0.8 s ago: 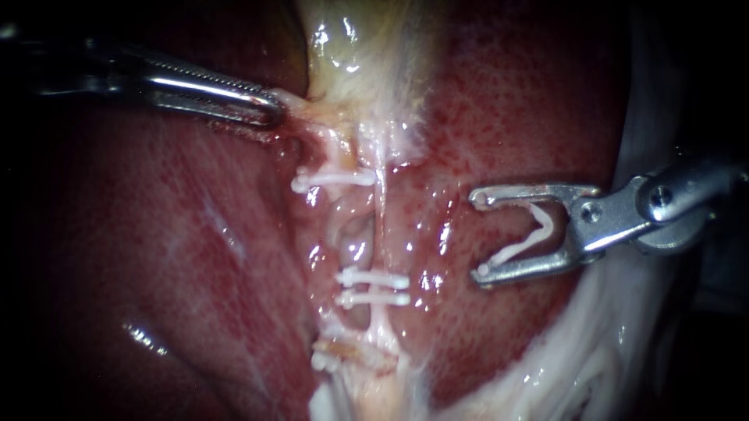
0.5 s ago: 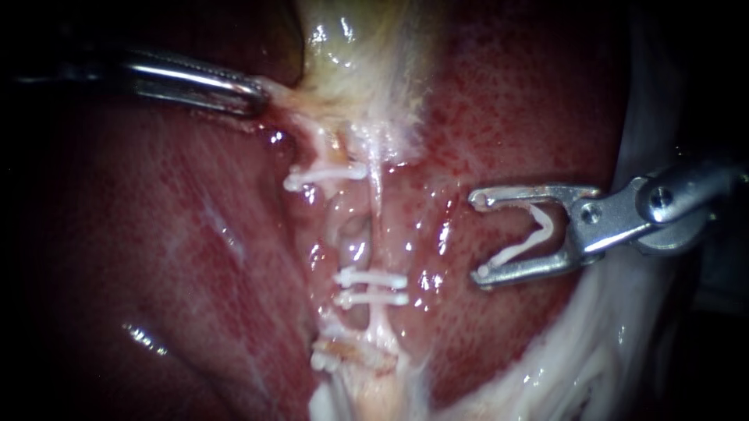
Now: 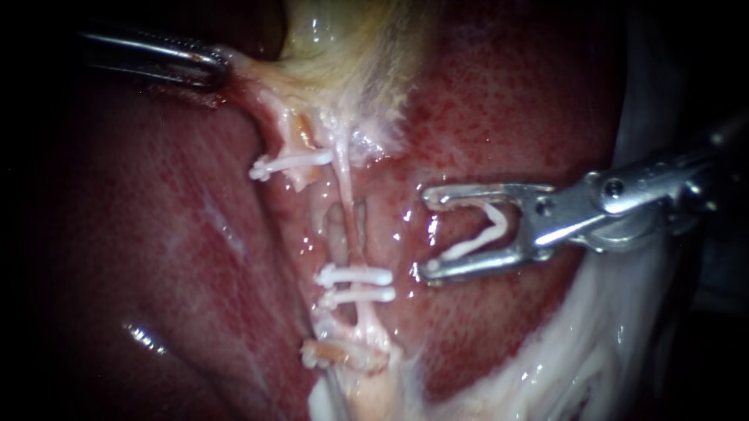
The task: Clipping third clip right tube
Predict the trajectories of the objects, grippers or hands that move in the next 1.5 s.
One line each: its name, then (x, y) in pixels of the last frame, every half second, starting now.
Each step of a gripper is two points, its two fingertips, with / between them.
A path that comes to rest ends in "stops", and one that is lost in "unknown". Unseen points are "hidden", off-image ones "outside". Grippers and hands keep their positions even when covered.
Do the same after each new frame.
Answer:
white surgical clip: (470, 229) (430, 224) (389, 218) (357, 214)
right gripper: (425, 196)/(420, 274) (382, 196)/(380, 263) (339, 195)/(339, 252) (304, 194)/(307, 243)

